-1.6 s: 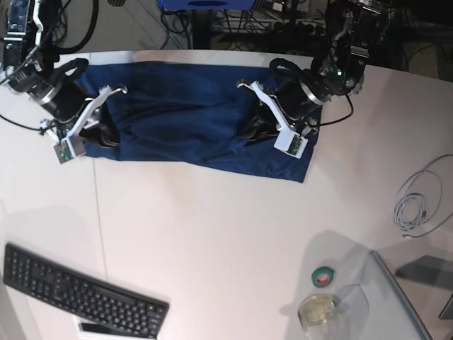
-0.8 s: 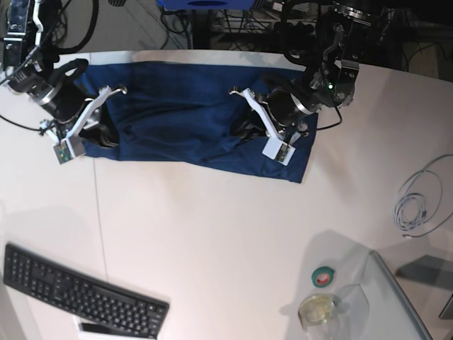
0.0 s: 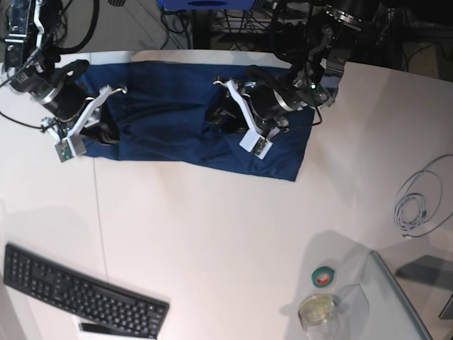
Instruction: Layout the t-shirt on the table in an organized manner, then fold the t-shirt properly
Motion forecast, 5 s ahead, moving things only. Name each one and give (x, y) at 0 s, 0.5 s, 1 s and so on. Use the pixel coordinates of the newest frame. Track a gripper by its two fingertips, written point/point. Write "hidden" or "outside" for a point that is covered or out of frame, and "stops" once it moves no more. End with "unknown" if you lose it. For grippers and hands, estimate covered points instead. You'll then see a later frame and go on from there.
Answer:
robot's left gripper: (224, 127)/(209, 118) (248, 139)/(248, 139) (262, 130)/(262, 130) (215, 100)/(215, 100) (202, 101)/(201, 100) (247, 125)/(246, 125) (263, 135)/(263, 135) (266, 141)/(266, 141) (228, 148)/(228, 148) (175, 175)/(174, 174) (307, 159)/(307, 159)
robot's right gripper: (115, 144)/(111, 146) (114, 148)/(110, 150) (115, 148)/(111, 150) (115, 147)/(111, 148) (115, 145)/(111, 147) (115, 146)/(111, 148) (115, 146)/(111, 147) (116, 143)/(112, 144) (115, 143)/(111, 144) (115, 144)/(111, 145) (198, 123)/(197, 124)

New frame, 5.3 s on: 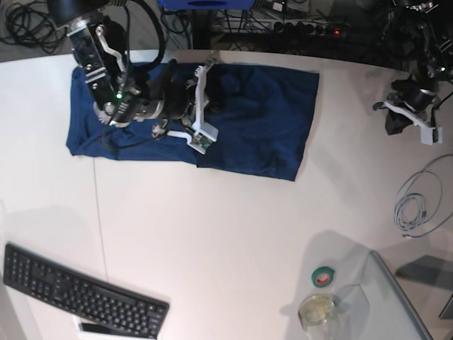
navy blue t-shirt: (196, 117) (196, 117) (196, 117) (196, 117) (196, 117) (196, 117) (196, 117) (197, 117) (193, 116) (181, 119) (187, 118)
robot's left gripper: (389, 132)/(389, 132) (395, 122)/(395, 122) (393, 114)/(393, 114) (393, 113)/(392, 113) (391, 114)/(391, 114) (364, 116)/(364, 116) (330, 125)/(329, 125) (299, 123)/(299, 123) (286, 123)/(286, 123) (265, 116)/(264, 116) (234, 117)/(234, 117)
robot's right gripper: (224, 109)/(224, 109) (238, 93)/(238, 94) (188, 97)/(188, 97) (234, 94)/(234, 94) (184, 114)/(184, 114) (72, 144)/(45, 142) (68, 121)/(47, 111) (121, 123)/(100, 118) (120, 121)/(111, 119) (104, 141)/(102, 141) (147, 143)/(145, 144)

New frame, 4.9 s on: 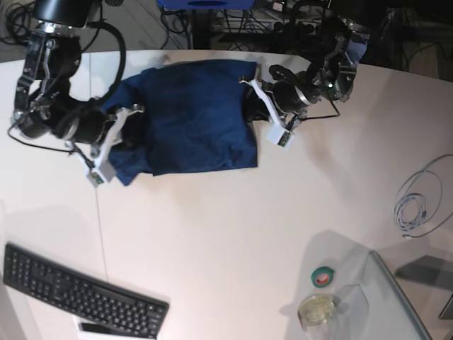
navy blue t-shirt: (185, 118) (192, 119) (198, 118) stops
robot's left gripper: (239, 116)/(239, 116) (229, 120)/(229, 119) (229, 119)/(229, 119) (237, 123)/(237, 123) (363, 114)/(363, 114) (372, 114)/(372, 114) (373, 107)/(373, 107) stops
robot's right gripper: (138, 144)/(136, 145) (173, 142)/(171, 143) (202, 132)/(200, 133) (215, 129)/(202, 133) (229, 120)/(206, 131) (257, 118)/(233, 132) (215, 141)/(203, 146) (178, 143)/(178, 143) (221, 99)/(220, 99) (229, 112)/(229, 112) (201, 137)/(200, 138)

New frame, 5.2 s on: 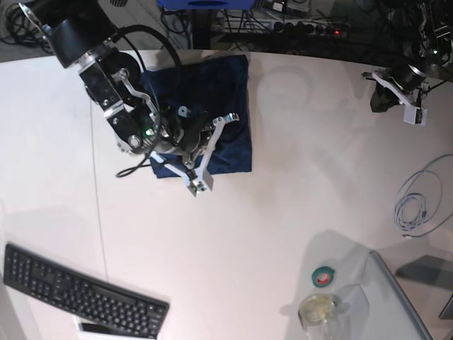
robot's left gripper: (374, 109)/(373, 108) (373, 107)/(373, 107) (380, 109)/(380, 109) (381, 101)/(381, 101) stops
robot's right gripper: (215, 150)/(215, 150) (259, 166)/(259, 166) (209, 177)/(209, 177) (172, 198)/(147, 207) (176, 178)/(152, 187) (155, 173)/(148, 176) (145, 185)/(145, 185) (161, 189)/(145, 194) (155, 182)/(147, 184) (173, 179)/(150, 182) (161, 176)/(159, 176)

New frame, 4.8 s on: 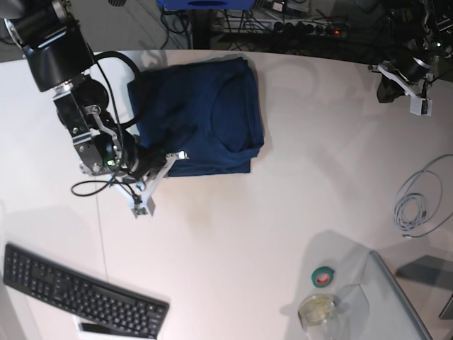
robot's left gripper: (380, 99)/(380, 99) (380, 99)/(380, 99) (379, 95)/(379, 95) (379, 95)/(379, 95) (378, 100)/(378, 100) (378, 98)/(378, 98) (378, 98)/(378, 98) (379, 97)/(378, 97) (375, 97)/(375, 97) (303, 118)/(302, 118) (274, 120)/(250, 115)
robot's right gripper: (166, 176)/(155, 177) (165, 182)/(163, 183) (156, 182)/(154, 182) (161, 182)/(133, 181) (146, 149)/(146, 149) (148, 178)/(148, 178) (145, 182)/(145, 182) (152, 110)/(152, 110) (154, 103)/(153, 103) (147, 112)/(147, 112) (139, 98)/(138, 98)

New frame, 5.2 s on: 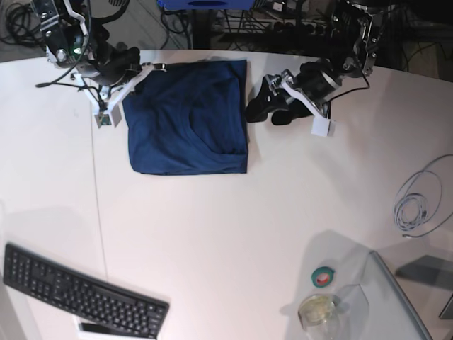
navy blue t-shirt: (188, 118) (188, 118) (185, 117) (208, 120) (218, 121) (215, 125) (211, 132) (205, 130) (197, 126) (190, 122) (190, 127)
robot's left gripper: (272, 121)/(249, 118) (247, 126)/(227, 124) (236, 129)/(235, 129) (264, 140)/(262, 139) (253, 153)/(252, 151) (236, 173)/(236, 171) (220, 185)/(220, 184) (189, 183)/(189, 182) (174, 176)/(174, 175) (171, 176)/(172, 174) (176, 191)/(178, 180)
robot's right gripper: (138, 96)/(137, 96) (133, 99)/(132, 99) (93, 108)/(92, 108) (90, 110)/(89, 110) (97, 109)/(97, 109) (94, 110)/(94, 110) (90, 111)/(89, 111) (84, 107)/(83, 107) (85, 102)/(85, 102) stops

